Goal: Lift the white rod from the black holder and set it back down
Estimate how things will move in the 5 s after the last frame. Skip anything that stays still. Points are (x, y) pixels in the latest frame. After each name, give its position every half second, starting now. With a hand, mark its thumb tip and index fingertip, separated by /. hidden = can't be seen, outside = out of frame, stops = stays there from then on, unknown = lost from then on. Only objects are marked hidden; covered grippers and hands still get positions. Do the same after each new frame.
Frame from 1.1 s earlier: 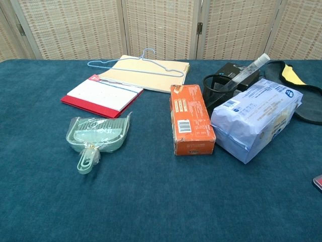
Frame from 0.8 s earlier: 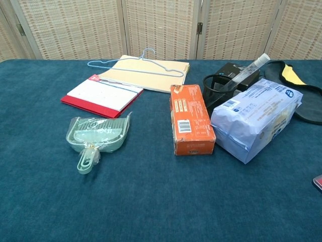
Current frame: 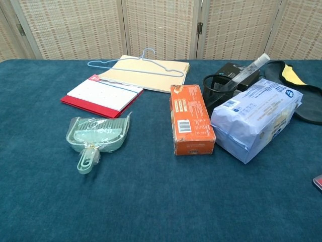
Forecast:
translucent white rod: (237, 82) (237, 82) (237, 82) (237, 81) (236, 78) (246, 54) (279, 24) (300, 16) (297, 21) (297, 21) (293, 17)
five-fingered robot hand: outside (283, 74)/(274, 54) (250, 79)/(245, 67) (244, 80)/(242, 70) (240, 75)/(238, 68) (251, 51)/(250, 42) (287, 20)/(286, 11) (308, 11)/(307, 2) (305, 17)/(303, 6) (304, 16)/(302, 5) (301, 12)/(299, 1)

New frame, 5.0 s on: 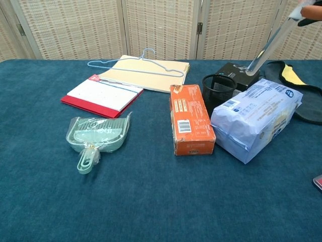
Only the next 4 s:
translucent white rod: (293, 17) (304, 24) (278, 19) (249, 32) (232, 55) (232, 72) (235, 77) (236, 79) (236, 80)
five-fingered robot hand: (301, 12)/(299, 1) (307, 24)/(308, 9) (285, 14)/(283, 3) (252, 28)/(255, 16) (234, 52)/(238, 39) (236, 69)/(236, 53) (262, 67)/(258, 33) (292, 55)/(291, 5) outside

